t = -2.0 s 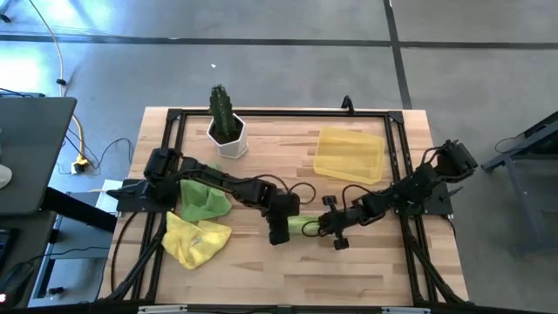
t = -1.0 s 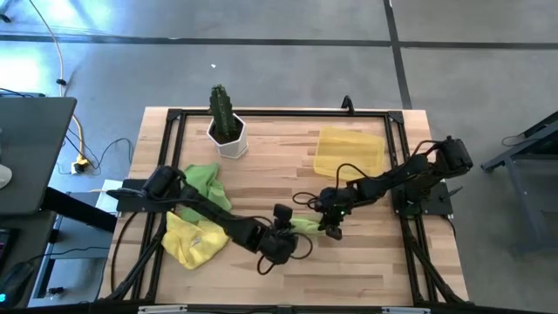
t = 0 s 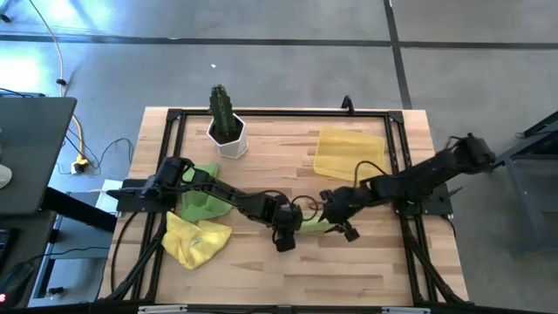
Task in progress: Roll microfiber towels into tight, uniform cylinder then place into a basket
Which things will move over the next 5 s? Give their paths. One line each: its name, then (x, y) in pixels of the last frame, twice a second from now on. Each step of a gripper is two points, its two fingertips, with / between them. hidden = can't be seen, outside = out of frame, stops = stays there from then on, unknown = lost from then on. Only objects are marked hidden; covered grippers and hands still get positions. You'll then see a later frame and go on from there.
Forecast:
robot's left gripper: (288, 227)/(290, 234) (289, 227)/(291, 231) (290, 228)/(292, 232) (290, 228)/(292, 232) (291, 228)/(292, 232) (292, 234)/(293, 238) (291, 231)/(291, 236) (300, 232)/(299, 237) (302, 225)/(302, 230) (296, 228)/(297, 233) (296, 228)/(297, 233)
robot's right gripper: (324, 233)/(319, 223) (317, 231)/(313, 225) (315, 228)/(312, 221) (319, 225)/(317, 217) (321, 230)/(317, 218) (319, 224)/(316, 216) (317, 221)/(317, 220) (319, 224)/(319, 224) (318, 223)/(318, 222) (318, 223)/(317, 220) (316, 228)/(310, 219)

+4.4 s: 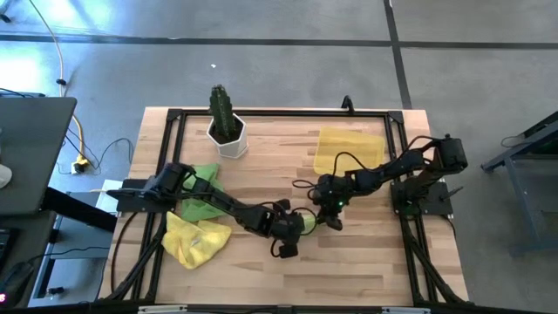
light green rolled towel: (305, 222) (305, 223) (304, 223) (303, 223) (305, 215) (324, 174) (342, 145) stops
robot's left gripper: (297, 228)/(297, 233) (296, 228)/(297, 233) (297, 228)/(297, 233) (297, 228)/(298, 233) (293, 230)/(294, 236) (295, 220)/(296, 225) (296, 207)/(297, 213) (294, 203)/(295, 208) (289, 197)/(291, 202) (247, 197)/(250, 201) (215, 210)/(218, 214)
robot's right gripper: (317, 223)/(317, 221) (319, 226)/(314, 217) (310, 230)/(305, 219) (309, 225)/(307, 220) (313, 218)/(313, 218) (332, 166)/(333, 166) (347, 148)/(347, 147) (343, 146)/(343, 145) (342, 142)/(348, 132) (335, 154)/(339, 144) (329, 176)/(330, 165)

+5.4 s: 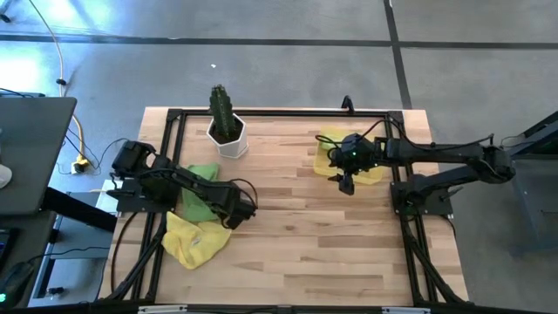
green microfiber towel: (202, 193) (237, 201) (264, 207) (276, 208) (283, 215) (286, 221) (286, 222) (287, 222) (290, 222) (292, 222) (288, 219)
robot's left gripper: (218, 206)/(221, 209) (259, 215)/(261, 219) (295, 220)/(296, 225) (273, 214)/(275, 218) (278, 221)/(279, 226) (282, 236)/(282, 241) (273, 239)/(276, 246) (273, 241)/(279, 246) (281, 244)/(287, 249) (274, 239)/(276, 246) (269, 237)/(271, 243)
robot's right gripper: (328, 179)/(329, 168) (328, 179)/(329, 167) (328, 179)/(329, 167) (328, 179)/(329, 167) (328, 179)/(329, 167) (327, 178)/(327, 166) (321, 175)/(323, 164) (322, 175)/(324, 164) (322, 176)/(324, 164) (329, 197)/(326, 185) (326, 221)/(320, 208)

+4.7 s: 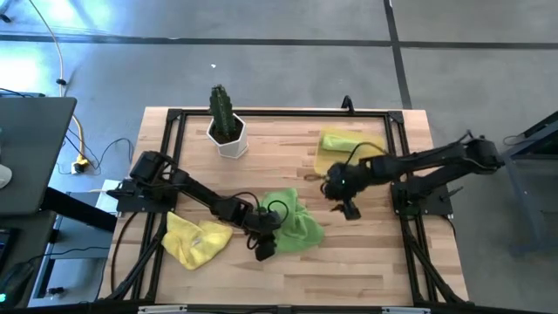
green microfiber towel: (291, 222) (286, 216) (280, 210) (276, 204) (276, 205) (277, 209) (277, 210) (278, 209) stops
robot's left gripper: (271, 238)/(273, 245) (263, 227)/(265, 234) (256, 217)/(259, 224) (257, 219)/(259, 225) (257, 222)/(260, 228) (268, 231)/(269, 238) (275, 231)/(276, 238) (274, 235)/(276, 242) (291, 240)/(291, 247) (278, 222)/(280, 229) (273, 219)/(276, 226)
robot's right gripper: (331, 211)/(326, 199) (327, 230)/(320, 218) (308, 241)/(304, 228) (297, 221)/(299, 208) (290, 204)/(296, 192) (296, 236)/(297, 222) (292, 236)/(293, 223) (304, 236)/(304, 224) (313, 216)/(312, 203) (295, 224)/(296, 211) (291, 238)/(290, 226)

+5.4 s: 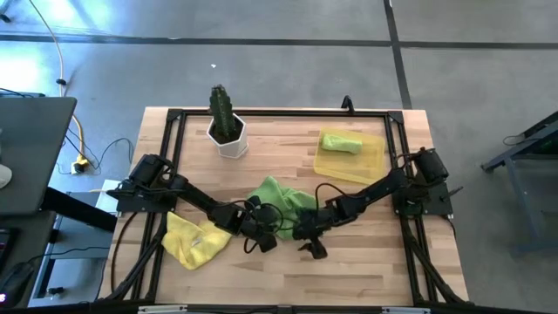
robot's left gripper: (274, 219)/(276, 225) (274, 219)/(276, 226) (274, 219)/(276, 226) (274, 219)/(276, 226) (275, 220)/(278, 227) (276, 220)/(279, 227) (284, 225)/(286, 232) (295, 233)/(296, 241) (298, 226)/(299, 234) (291, 216)/(293, 224) (280, 218)/(281, 226)
robot's right gripper: (297, 249)/(293, 237) (296, 241)/(294, 228) (307, 265)/(300, 253) (301, 256)/(296, 244) (296, 248)/(293, 235) (296, 247)/(294, 235) (296, 241)/(296, 240) (301, 228)/(301, 228) (307, 223)/(307, 223) (306, 223)/(306, 223) (312, 210)/(312, 210)

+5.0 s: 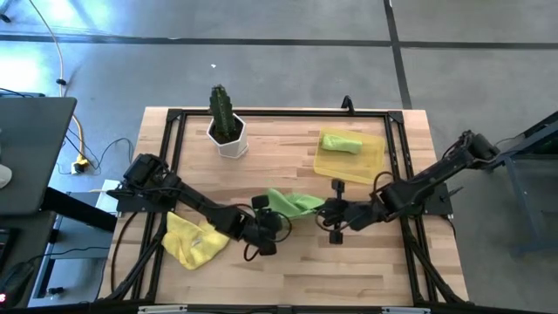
green microfiber towel: (290, 204) (289, 207) (288, 210) (287, 210) (289, 195) (291, 181) (292, 163) (291, 170) (292, 208) (297, 221) (297, 222)
robot's left gripper: (280, 218)/(281, 226) (270, 219)/(271, 226) (264, 218)/(264, 220) (259, 198)/(259, 198) (260, 159)/(260, 159) (257, 173)/(257, 173) (251, 127)/(251, 127) (255, 184)/(255, 184) (256, 243)/(256, 243) (258, 242)/(258, 242) (264, 219)/(264, 219)
robot's right gripper: (312, 210)/(312, 210) (315, 204)/(315, 204) (316, 203)/(316, 203) (318, 183)/(318, 183) (334, 136)/(334, 135) (323, 173)/(323, 173) (325, 122)/(325, 122) (320, 173)/(320, 172) (326, 232)/(326, 232) (323, 239)/(323, 239) (325, 227)/(325, 227)

